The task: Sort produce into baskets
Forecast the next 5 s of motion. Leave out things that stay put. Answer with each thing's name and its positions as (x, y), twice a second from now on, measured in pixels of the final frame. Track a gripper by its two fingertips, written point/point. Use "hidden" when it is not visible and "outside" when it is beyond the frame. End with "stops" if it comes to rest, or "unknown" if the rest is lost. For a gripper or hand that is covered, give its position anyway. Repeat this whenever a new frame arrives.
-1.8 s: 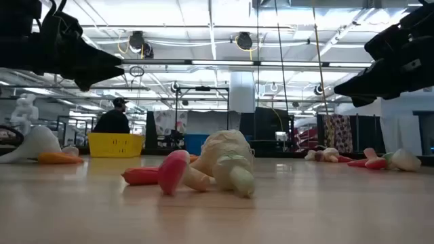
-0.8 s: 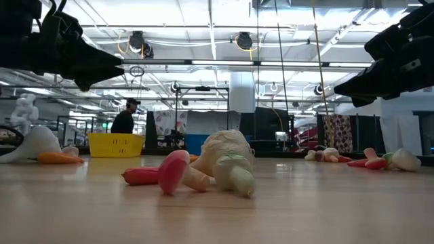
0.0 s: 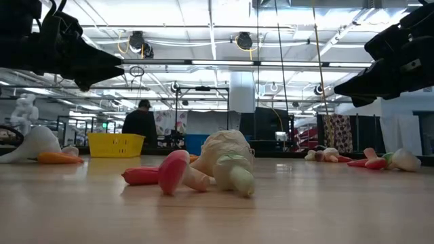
robot's left gripper: (124, 73)/(120, 64) (124, 73)/(120, 64) (124, 73)/(120, 64) (124, 72)/(121, 63) (124, 72)/(123, 64) (119, 36)/(119, 22) (129, 25)/(126, 12) (175, 54)/(170, 43) (186, 116)/(185, 112) (182, 155)/(181, 158) (180, 163)/(180, 167)
robot's right gripper: (334, 90)/(334, 90) (334, 90)/(334, 90) (334, 90)/(334, 90) (334, 90)/(334, 90) (329, 62)/(329, 62) (327, 18)/(327, 18) (268, 19)/(268, 19) (263, 33)/(263, 33) (260, 41)/(260, 41) stops

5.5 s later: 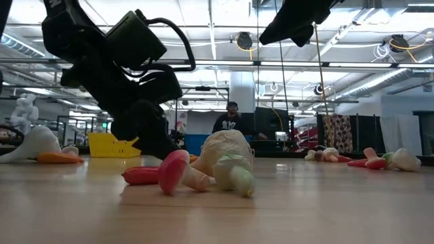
orange toy carrot 1: hidden (166, 140) (131, 107) hidden hidden hidden hidden hidden hidden hidden hidden
robot's left gripper: (179, 170)/(178, 172) (156, 138)/(156, 139) (126, 109)/(127, 110) (113, 124)/(114, 125) (112, 123)/(116, 125) (114, 122)/(119, 124) (122, 100)/(119, 91) (90, 105)/(82, 98) (75, 146)/(66, 148) (71, 152)/(62, 154) (72, 154)/(63, 157)
robot's right gripper: (260, 42)/(260, 42) (260, 42)/(260, 42) (257, 39)/(257, 39) (250, 57)/(250, 57) (244, 61)/(244, 61) (240, 52)/(240, 52) (239, 44)/(239, 44) (230, 31)/(230, 31) (224, 22)/(224, 22) (226, 24)/(226, 24) (229, 28)/(229, 28)

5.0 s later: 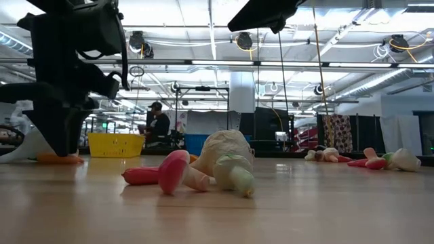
orange toy carrot 2: (58, 158) (58, 158) (60, 158) (62, 158) (62, 158) (63, 158) (63, 158) (91, 132) (130, 98) (123, 104) hidden
large white toy garlic: (34, 146) (34, 146) (34, 146) (34, 146) (34, 146) (18, 144) (9, 143) (5, 143) stops
robot's left gripper: (72, 154)/(63, 157) (71, 163)/(62, 167) (74, 164)/(71, 166) (80, 159)/(72, 164) (74, 154)/(63, 156) (65, 159)/(54, 163) (66, 160)/(61, 161) (89, 142)/(88, 142) (134, 91)/(134, 92) (122, 110)/(123, 110) (123, 119)/(125, 121)
robot's right gripper: (229, 28)/(229, 28) (229, 28)/(229, 28) (229, 28)/(229, 28) (229, 28)/(229, 28) (229, 29)/(229, 29) (229, 29)/(229, 29) (229, 29)/(229, 29) (229, 29)/(229, 29) (231, 32)/(231, 32) (236, 40)/(236, 40) (238, 43)/(238, 43)

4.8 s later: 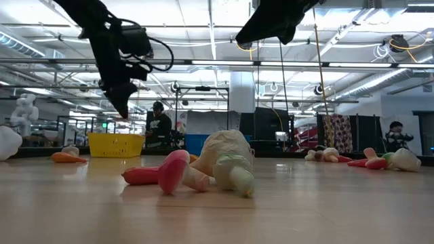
robot's left gripper: (123, 117)/(125, 118) (126, 117)/(128, 119) (139, 110)/(138, 109) (141, 72)/(131, 64) (170, 53)/(154, 37) (207, 43)/(191, 25) (223, 33)/(211, 17) (222, 34)/(209, 18) (222, 35)/(210, 19) (226, 40)/(215, 25) (229, 36)/(219, 21)
robot's right gripper: (237, 42)/(237, 42) (238, 43)/(238, 43) (238, 43)/(238, 43) (238, 43)/(238, 43) (302, 88)/(302, 88) (402, 95)/(402, 95) outside outside outside outside outside

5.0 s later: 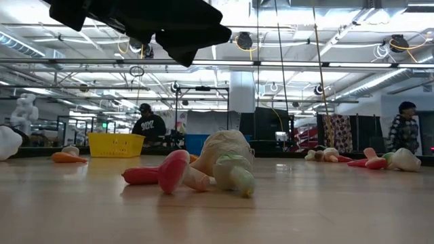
orange toy carrot 4: hidden hidden (332, 42) (318, 46) (313, 49) (306, 51) (303, 49) (302, 51) (255, 63) (161, 94) (124, 118)
robot's left gripper: (229, 36)/(219, 21) (257, 13)/outside (280, 37)/(287, 24) (286, 35)/(294, 22) (287, 36)/(294, 23) (287, 44)/(294, 32) (288, 41)/(292, 36) (289, 43)/(289, 43) (249, 50)/(250, 50) (148, 86)/(148, 86) (118, 117)/(118, 117)
robot's right gripper: outside outside (342, 60)/(342, 60) (338, 62)/(338, 62) (328, 67)/(328, 67) (320, 67)/(320, 67) (317, 67)/(317, 67) (317, 67)/(317, 68) (317, 66)/(317, 69) (309, 68)/(309, 70) (306, 68)/(307, 70)

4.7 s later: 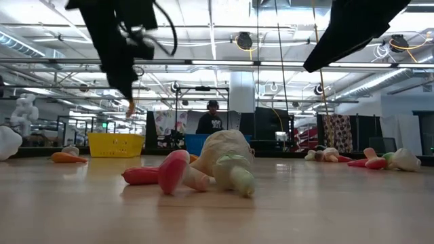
orange toy carrot 4: (131, 108) (119, 125) hidden hidden hidden hidden hidden hidden hidden hidden hidden
small dark-capped toy mushroom: (315, 156) (315, 156) (315, 156) (315, 156) (315, 156) (315, 156) (314, 156) (313, 156) (313, 146) (272, 120) (194, 107)
robot's left gripper: (129, 101)/(129, 101) (119, 117)/(120, 118) (119, 117)/(121, 120) (144, 96)/(146, 98) (192, 56)/(193, 53) (195, 43)/(196, 41) (193, 49)/(195, 48) (194, 52)/(196, 51) (194, 53)/(196, 52) (164, 75)/(167, 77) (134, 83)/(139, 84)
robot's right gripper: (306, 68)/(307, 70) (306, 68)/(307, 70) (306, 68)/(308, 71) (293, 68)/(298, 69) (305, 106)/(313, 105) (310, 133)/(317, 131) (320, 158)/(327, 156) (318, 164)/(323, 163) (316, 149)/(316, 149) (274, 122)/(275, 122) (190, 97)/(191, 98)

